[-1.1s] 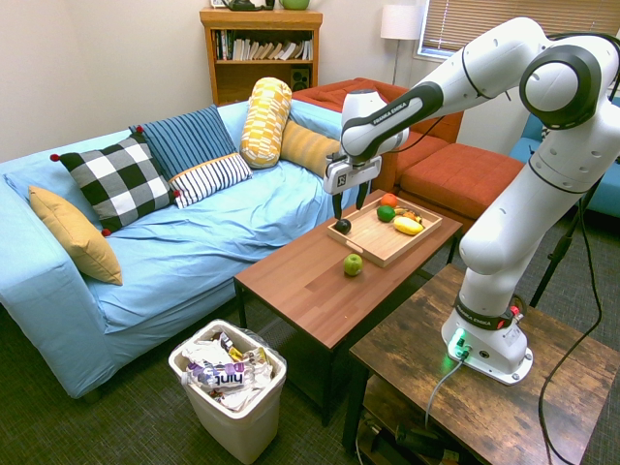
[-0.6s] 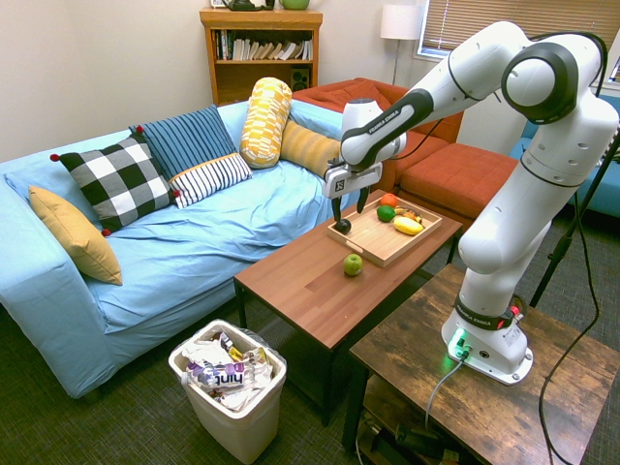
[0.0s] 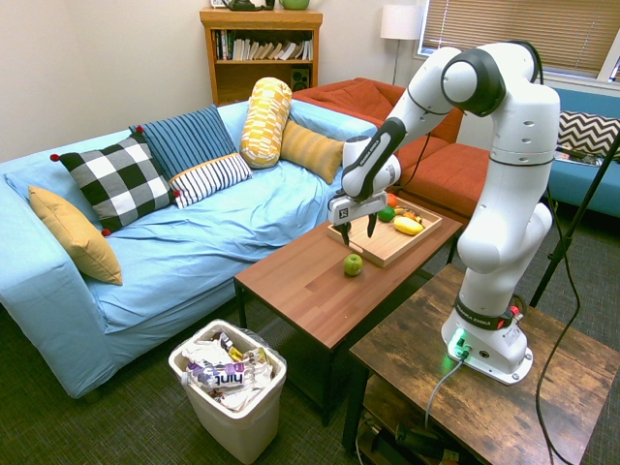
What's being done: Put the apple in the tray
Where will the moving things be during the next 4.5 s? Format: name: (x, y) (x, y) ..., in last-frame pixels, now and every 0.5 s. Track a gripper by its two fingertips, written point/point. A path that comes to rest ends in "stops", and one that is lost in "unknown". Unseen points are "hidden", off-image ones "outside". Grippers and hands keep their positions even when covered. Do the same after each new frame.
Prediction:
green apple: (353, 264) (353, 264) (353, 264) (352, 264) (352, 264) (360, 231) (382, 215) (381, 222) (380, 231) (380, 232)
robot gripper: (347, 245)/(369, 237) (345, 255)/(368, 247) (344, 264)/(365, 256) (342, 271)/(362, 263) (342, 271)/(360, 264) (350, 236)/(369, 231) (371, 219)/(390, 216) (371, 226)/(390, 223) (370, 234)/(389, 231) (370, 235)/(389, 232)

